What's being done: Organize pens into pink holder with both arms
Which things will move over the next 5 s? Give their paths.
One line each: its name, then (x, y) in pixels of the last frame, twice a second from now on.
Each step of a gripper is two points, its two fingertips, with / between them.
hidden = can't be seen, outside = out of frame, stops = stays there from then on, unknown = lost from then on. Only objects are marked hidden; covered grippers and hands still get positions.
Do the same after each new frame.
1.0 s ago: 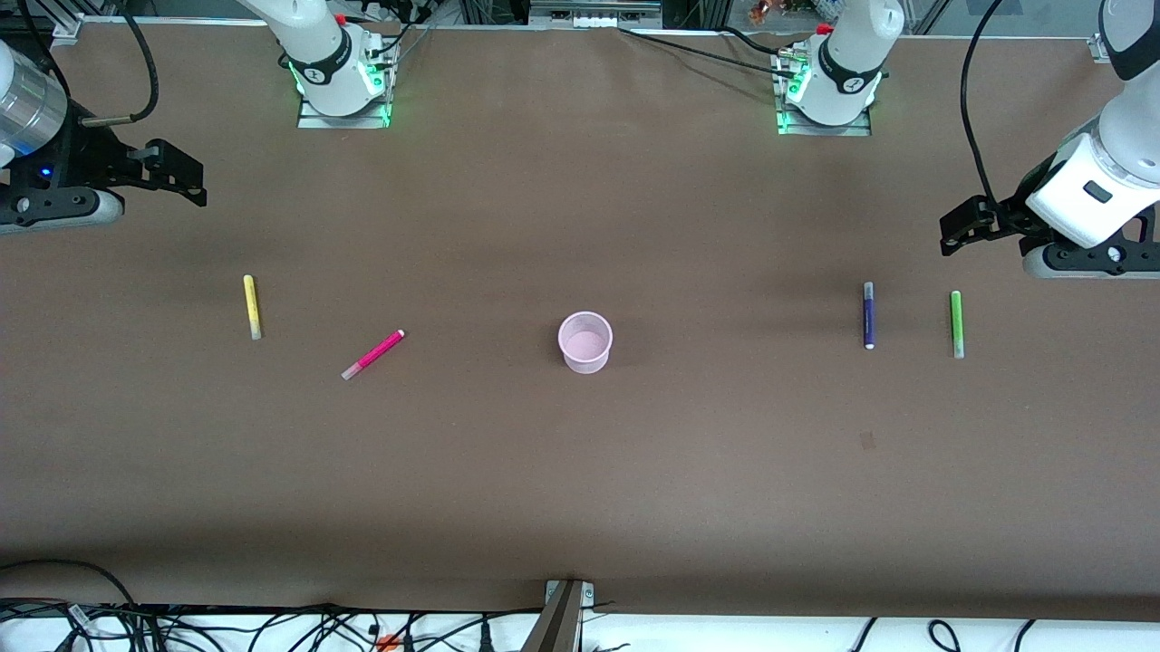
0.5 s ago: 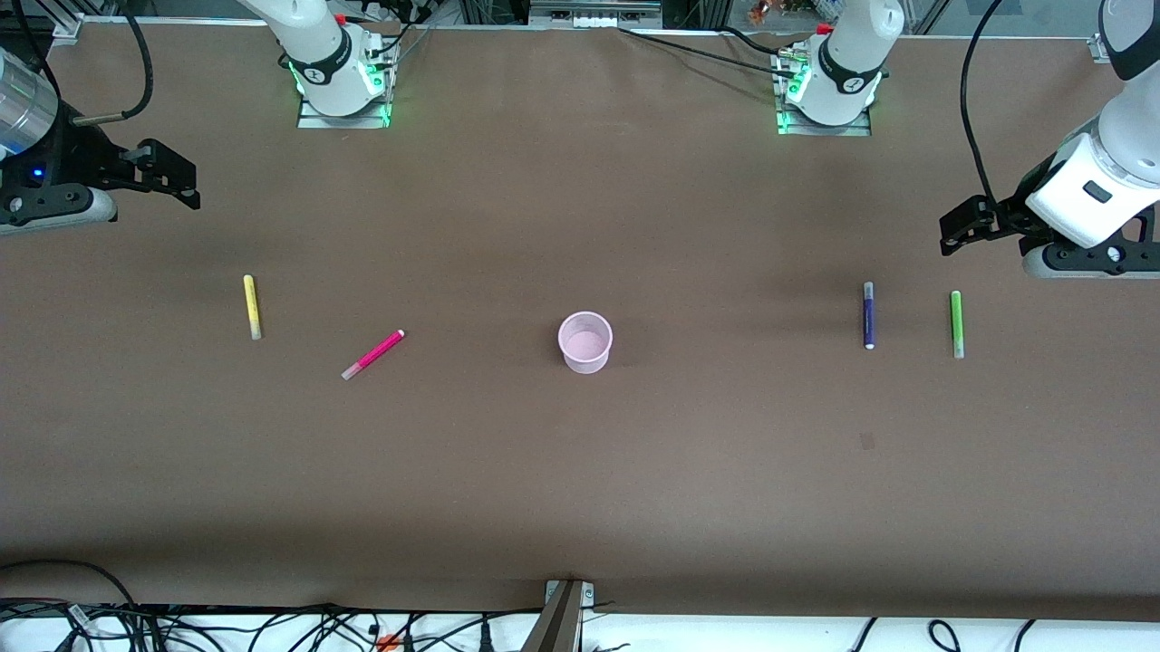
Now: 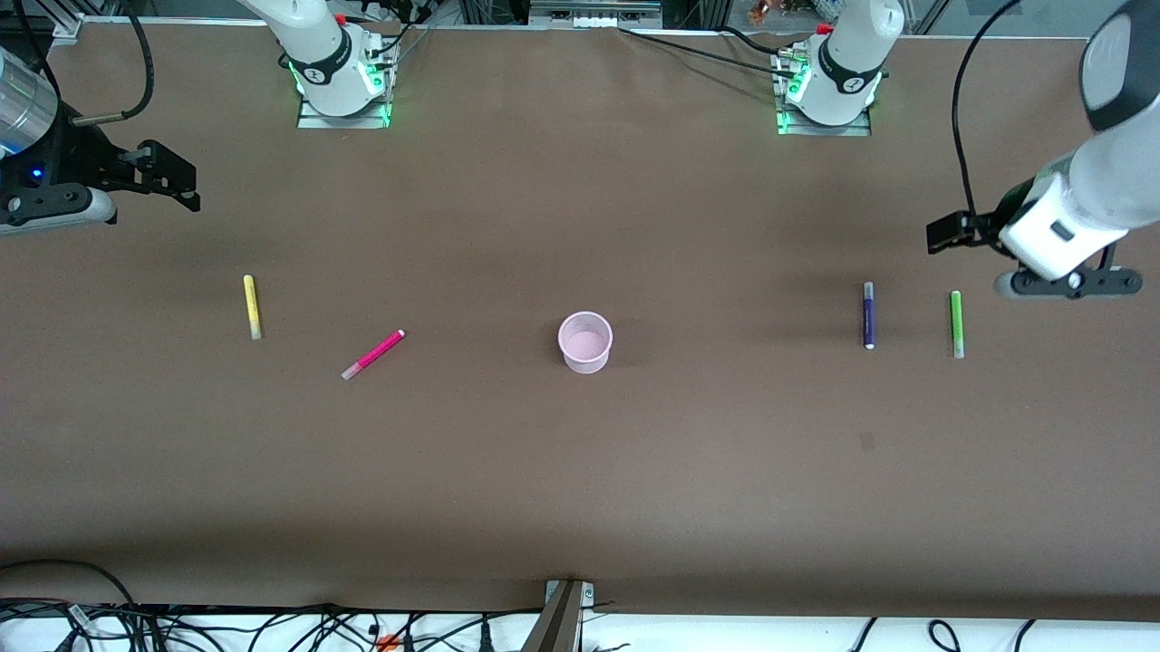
blue pen: (868, 315) (868, 315) (868, 315) (869, 315) (871, 314) (883, 308) (864, 300) (759, 313) (640, 346) (593, 356) (587, 353)
robot's left gripper: (932, 245)/(1000, 245) (896, 307)/(953, 311) (855, 327)/(905, 335) (844, 332)/(889, 341) (860, 337)/(875, 340) (871, 333)/(881, 335) (860, 325)/(870, 329) (735, 334)/(743, 339) (626, 372)/(632, 380) (575, 364)/(581, 373) (550, 345)/(557, 355)
robot's right gripper: (117, 217)/(194, 206) (119, 217)/(195, 206) (120, 217)/(196, 206) (121, 217)/(197, 206) (121, 217)/(197, 206) (121, 217)/(197, 205) (121, 217)/(197, 205) (120, 218)/(197, 207) (120, 220)/(196, 208) (117, 231)/(192, 221) (211, 280)/(272, 277)

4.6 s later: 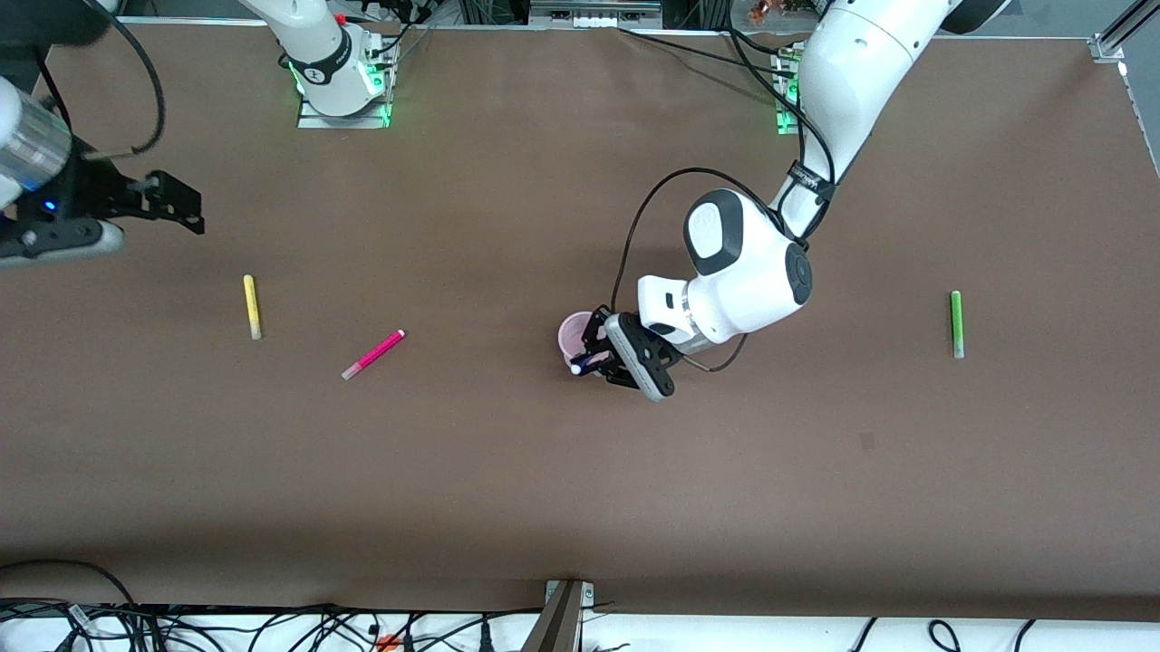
pink pen: (373, 355) (373, 355) (373, 355) (373, 355) (373, 355) (383, 348) (401, 336) (475, 292) (585, 290) (592, 301) (598, 312)
robot's left gripper: (574, 362)/(580, 371) (548, 343)/(556, 355) (561, 321)/(590, 366) (665, 293)/(688, 344) (763, 247)/(798, 294) (779, 254)/(836, 276) (871, 299)/(940, 311) (943, 316)/(1025, 323) (961, 318)/(1040, 317) (938, 253)/(1013, 251) (935, 231)/(1007, 227)
robot's right gripper: (123, 237)/(197, 227) (227, 283)/(286, 285) (323, 319)/(364, 340) (369, 325)/(400, 347) (385, 334)/(407, 349) (379, 338)/(395, 350) (403, 322)/(410, 327) (487, 278)/(492, 286) (596, 279)/(599, 289) (606, 291)/(608, 301) (611, 304)/(613, 314)

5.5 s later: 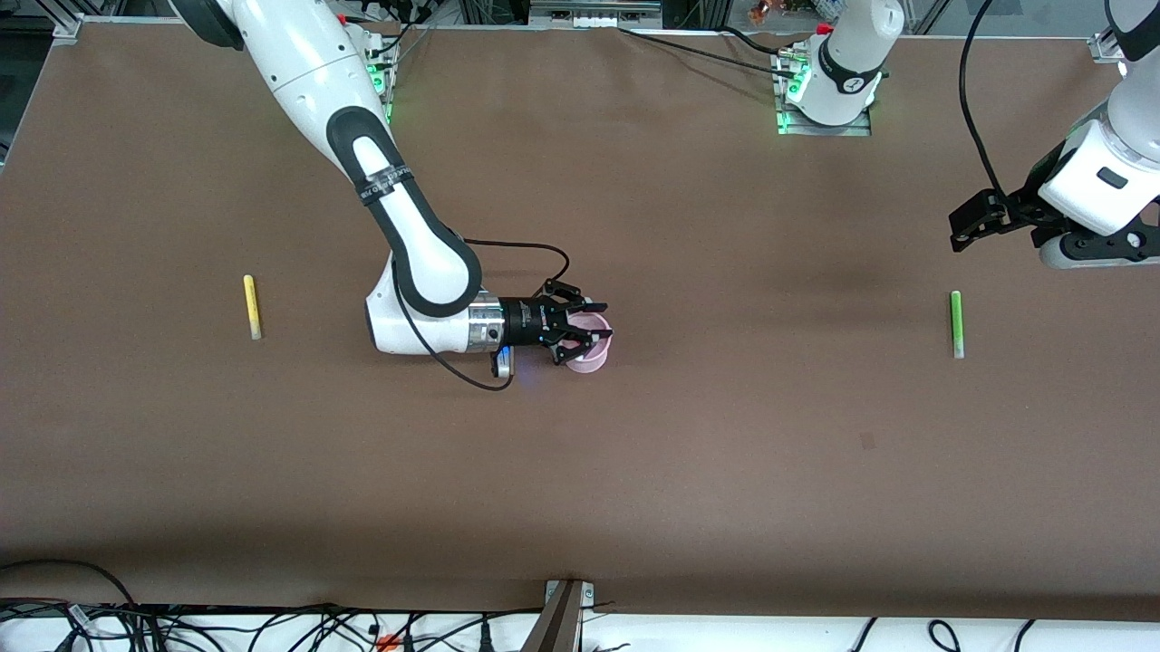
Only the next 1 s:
robot's right gripper: (606, 308)/(611, 329) (545, 320)/(568, 361) (417, 302)/(462, 323)

